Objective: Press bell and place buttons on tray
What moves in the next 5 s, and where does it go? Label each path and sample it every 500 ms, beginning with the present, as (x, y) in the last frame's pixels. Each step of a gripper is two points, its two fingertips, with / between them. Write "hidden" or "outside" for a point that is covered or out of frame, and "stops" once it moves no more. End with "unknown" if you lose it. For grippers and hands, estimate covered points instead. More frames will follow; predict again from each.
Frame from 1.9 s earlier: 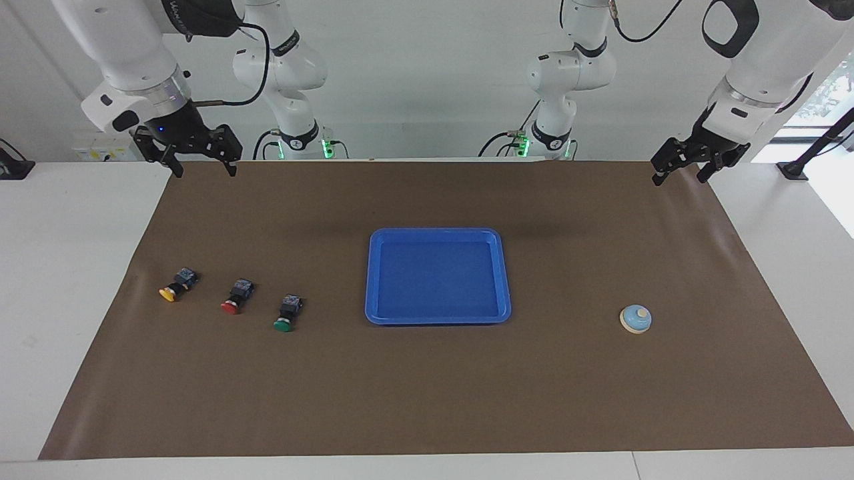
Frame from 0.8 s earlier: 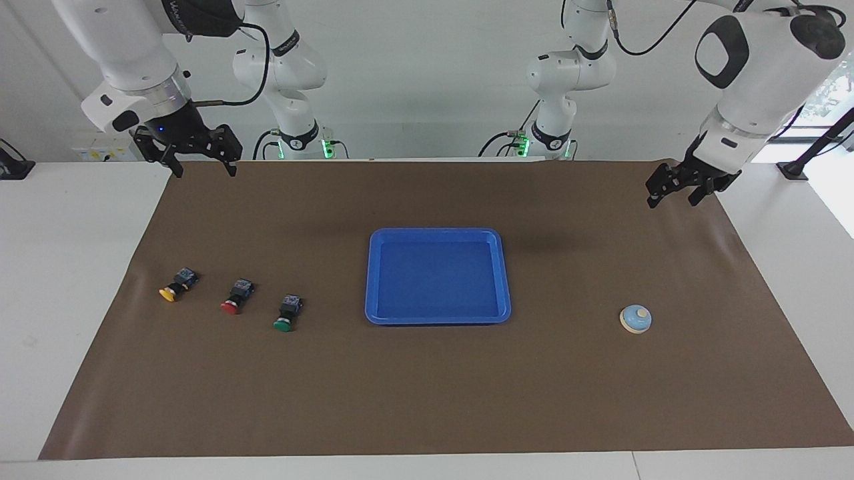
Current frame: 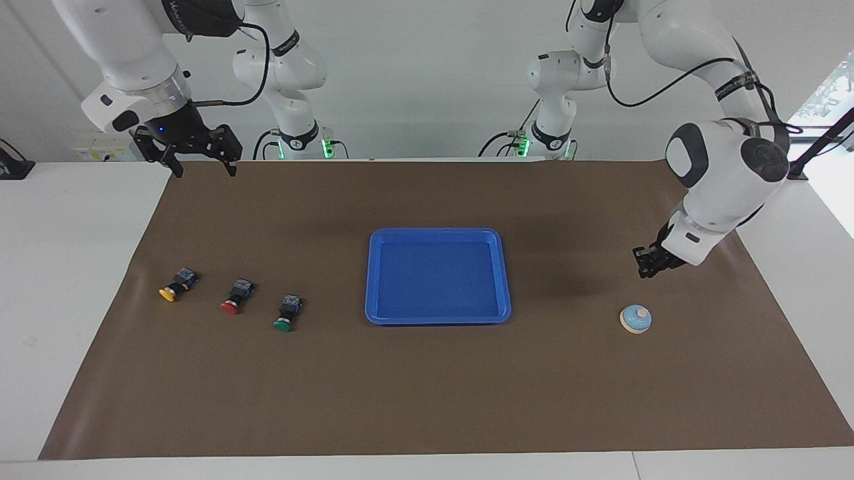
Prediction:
robot's left gripper: (646, 294)/(646, 294) (648, 300)/(649, 300) (650, 308)/(651, 308) (649, 312)/(649, 312) (649, 311)/(649, 311) (666, 272)/(667, 272) (679, 217)/(679, 217) (674, 191)/(674, 191) (660, 183)/(689, 180) (649, 174)/(690, 171) (645, 174)/(687, 170)
robot's right gripper: (181, 173)/(231, 172) (181, 173)/(231, 172) (181, 173)/(231, 172) (181, 173)/(231, 172) (181, 173)/(230, 172) (180, 172)/(230, 172) (200, 195)/(247, 195) (238, 257)/(279, 259) (259, 296)/(298, 298) (277, 308)/(312, 311) (284, 312)/(301, 314)

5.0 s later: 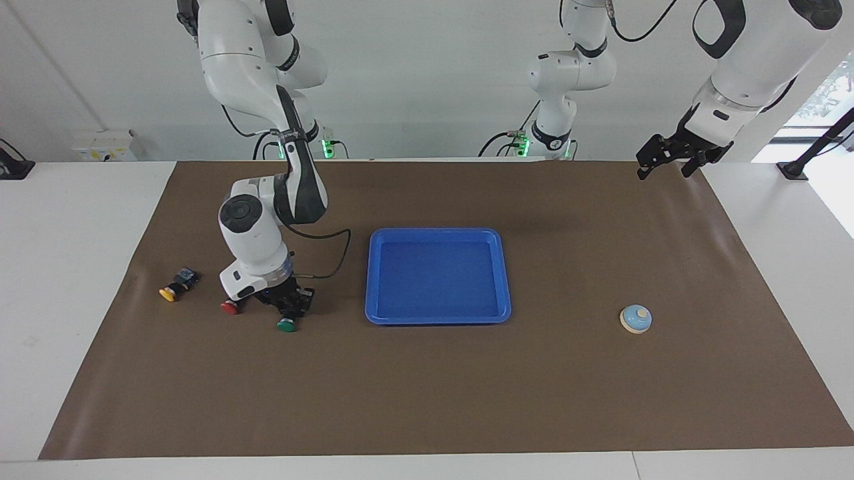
green push button: (288, 315) (318, 298) (364, 280) (406, 271) stops
red push button: (237, 296) (237, 296) (237, 296) (237, 296) (237, 296) (237, 296) (237, 296) (237, 296) (237, 296) (239, 296) (259, 294)
robot's right gripper: (283, 312)/(302, 314) (292, 304)/(308, 306) (370, 270)/(387, 272) (401, 271)/(416, 274) (399, 273)/(414, 276) (366, 273)/(399, 282) (262, 274)/(299, 288) (204, 280)/(239, 294) (215, 282)/(248, 294) (226, 282)/(248, 290) (240, 286)/(256, 290)

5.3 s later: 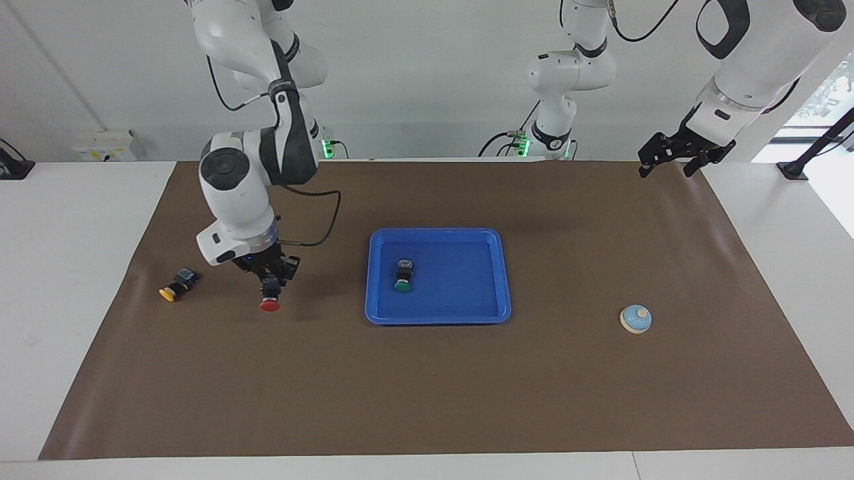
red push button: (270, 293) (386, 269) (445, 276) (441, 281) stops
robot's right gripper: (266, 280)/(283, 283) (377, 256)/(394, 258) (436, 266)/(452, 268) (431, 272)/(446, 274) (404, 266)/(439, 274) (285, 260)/(325, 272) (175, 263)/(213, 275) (157, 265)/(190, 277) (159, 275)/(187, 290) (165, 277)/(190, 293) (179, 284)/(191, 291)

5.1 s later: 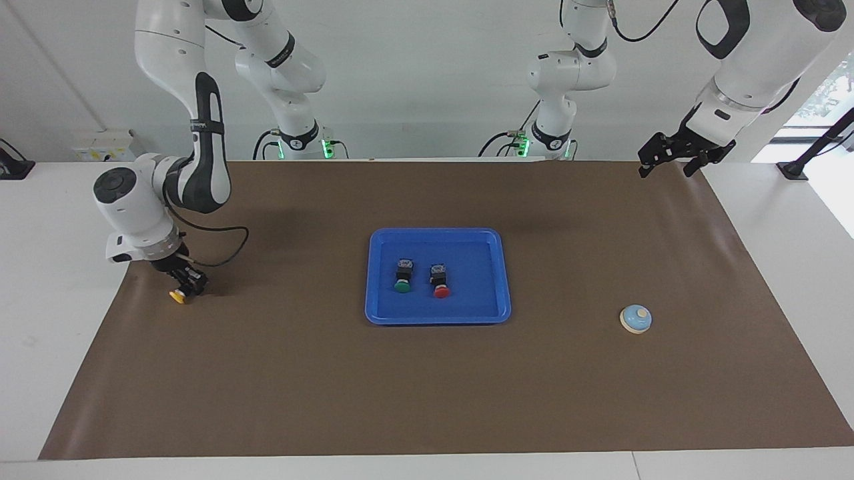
yellow push button: (187, 287) (217, 289) (379, 258) (447, 255) (464, 258) stops
robot's right gripper: (185, 285)/(197, 292) (246, 281)/(262, 287) (374, 254)/(391, 259) (445, 253)/(461, 258) (459, 257)/(475, 261) (462, 260)/(477, 262) (450, 252)/(483, 259) (399, 250)/(438, 261) (283, 248)/(328, 256) (212, 231)/(260, 233) (175, 174)/(225, 175)

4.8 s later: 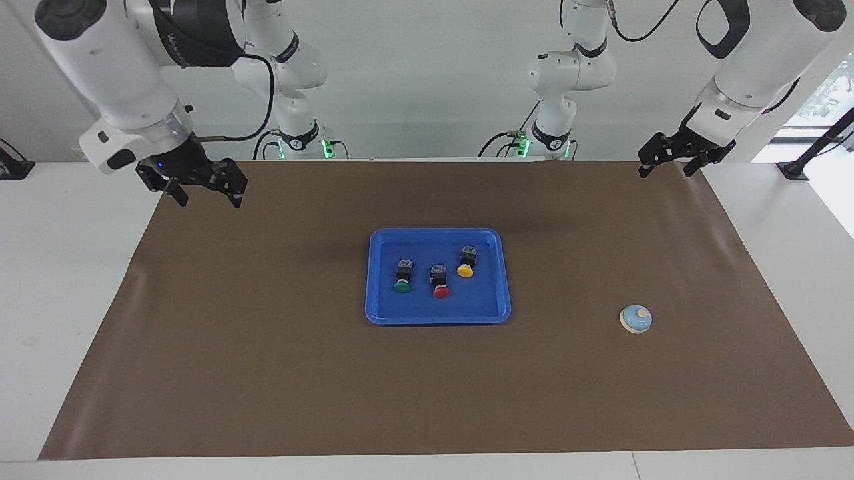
robot's left gripper: (647, 172)/(689, 170) (647, 172)/(689, 170) (647, 172)/(689, 170) (650, 197)/(678, 195) (650, 265)/(651, 265) (656, 293)/(656, 293) (654, 303)/(654, 303) (649, 310)/(649, 310) (647, 311)/(648, 311) (665, 286)/(666, 286) (679, 218)/(703, 214)
robot's right gripper: (187, 202)/(237, 204) (179, 165)/(229, 165) (185, 184)/(233, 184) stops

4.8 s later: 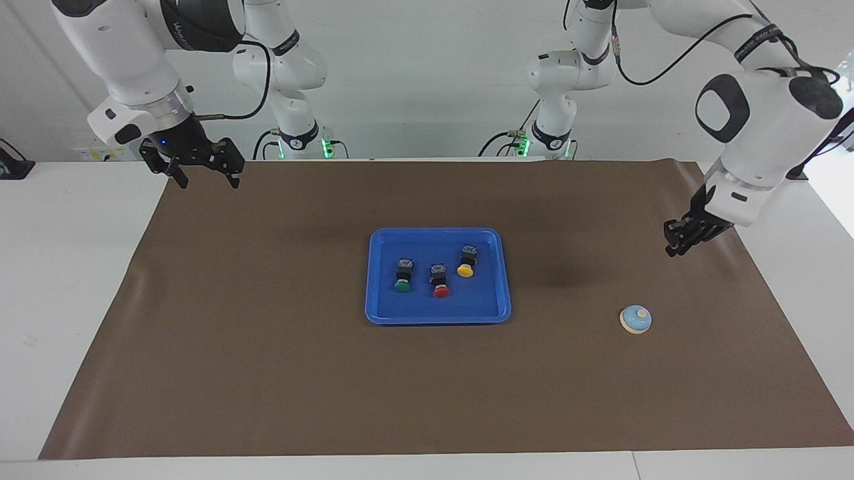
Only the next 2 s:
robot's left gripper: (675, 252)/(682, 251) (678, 194)/(716, 187) (671, 187)/(711, 179) (663, 183)/(706, 180) (657, 180)/(700, 179)

